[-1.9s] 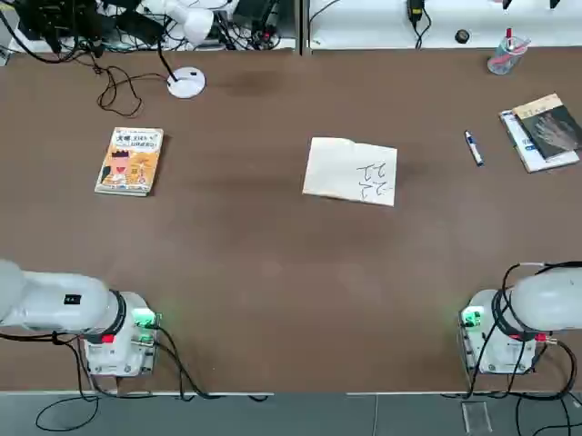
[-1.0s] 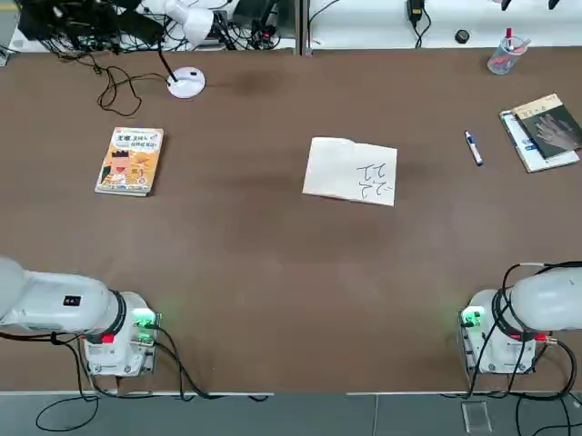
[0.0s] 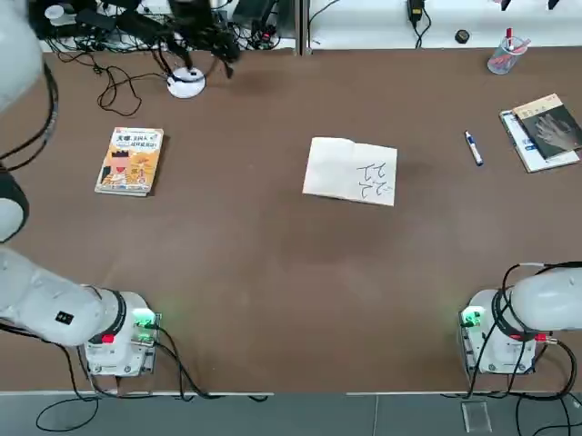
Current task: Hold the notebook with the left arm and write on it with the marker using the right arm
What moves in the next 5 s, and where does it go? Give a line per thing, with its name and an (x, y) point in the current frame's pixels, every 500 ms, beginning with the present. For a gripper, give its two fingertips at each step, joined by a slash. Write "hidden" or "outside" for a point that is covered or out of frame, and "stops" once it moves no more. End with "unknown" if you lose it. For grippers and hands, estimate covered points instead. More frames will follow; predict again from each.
left gripper: (190, 71)/(229, 78) (235, 94)/(271, 103) (257, 106)/(292, 115) (273, 122)/(307, 132) (282, 133)/(314, 143) (284, 136)/(314, 146) (288, 142)/(318, 151) (292, 147)/(321, 156) stops

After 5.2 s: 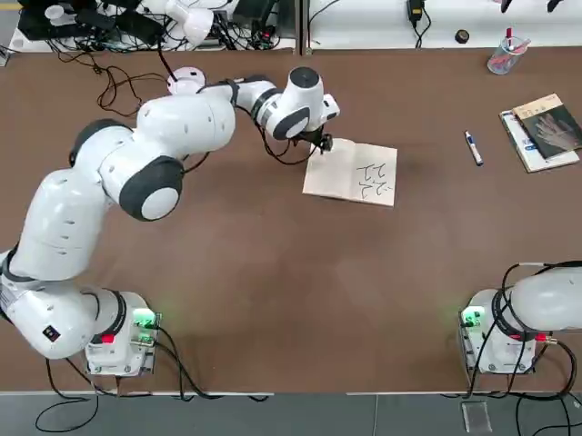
left gripper: (296, 147)/(322, 154) (294, 146)/(319, 154) (294, 147)/(319, 154) (294, 147)/(319, 154) (294, 147)/(318, 155) (295, 148)/(318, 155) (296, 148)/(318, 154) (301, 149)/(318, 154) (305, 150)/(318, 154) stops
right gripper: (503, 13)/(549, 12) (504, 13)/(551, 12) (504, 13)/(551, 12) (504, 14)/(550, 13) (504, 15)/(550, 14) (502, 16)/(548, 15) (498, 21)/(543, 21) (496, 38)/(539, 37) (495, 54)/(535, 53) (492, 72)/(528, 69) (487, 89)/(519, 84)

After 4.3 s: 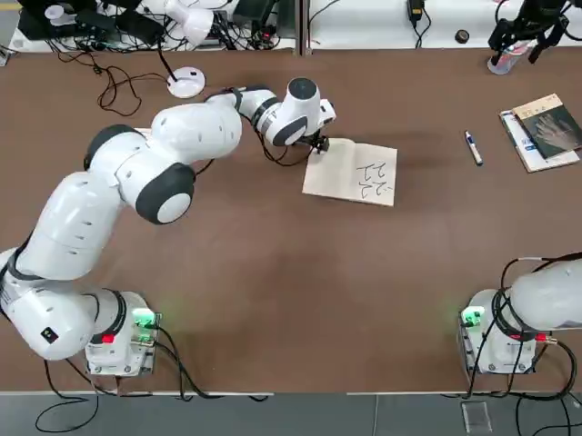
right gripper: (494, 64)/(532, 63) (489, 82)/(523, 78) (484, 100)/(513, 93) (481, 116)/(506, 107) (484, 126)/(507, 117) (485, 135)/(506, 125) (478, 144)/(493, 137) (472, 152)/(483, 147) (471, 154)/(482, 149) stops

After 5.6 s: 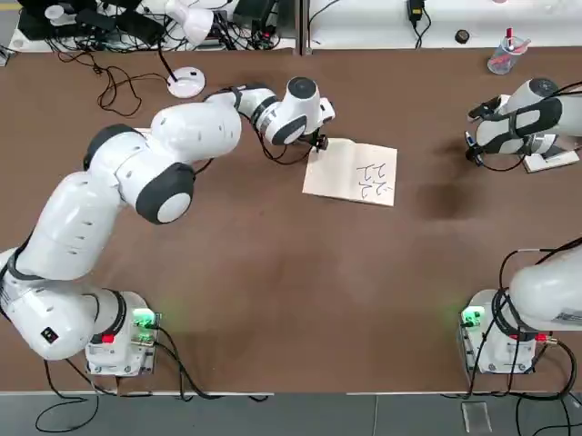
blue and white marker: (474, 148) (477, 148) (478, 148) (477, 149) (457, 146) (432, 128) (414, 115) (400, 108) (396, 108) (392, 120) (389, 142)
right gripper: (470, 159)/(479, 154) (474, 154)/(482, 150) (476, 153)/(483, 149) (475, 155)/(483, 153) (454, 152)/(462, 150) (428, 132)/(437, 131) (405, 120)/(413, 122) (388, 112)/(395, 118) (382, 112)/(386, 121) (379, 124)/(380, 133) (375, 144)/(376, 152)

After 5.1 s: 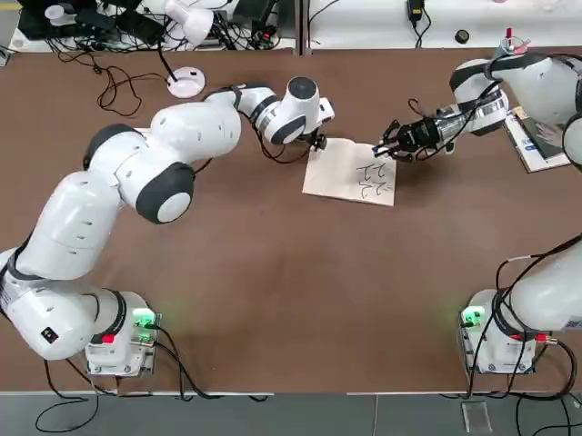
blue and white marker: (388, 146) (386, 146) (388, 151) (388, 158) (389, 163) (389, 165) (390, 166) (389, 167) (388, 167) (385, 169) (383, 168)
right gripper: (375, 148)/(376, 156) (372, 148)/(372, 157) (374, 152)/(374, 160) (374, 158)/(375, 166) (374, 163)/(375, 171) (375, 165)/(376, 173) (375, 166)/(376, 174) (375, 167)/(376, 174) (373, 168)/(375, 176) stops

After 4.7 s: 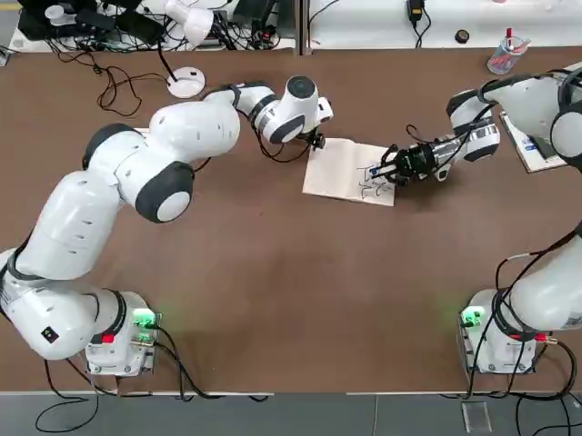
blue and white marker: (384, 169) (382, 167) (381, 165) (383, 162) (387, 160) (391, 160) (392, 160) (391, 160) (388, 161) (385, 161) (380, 160)

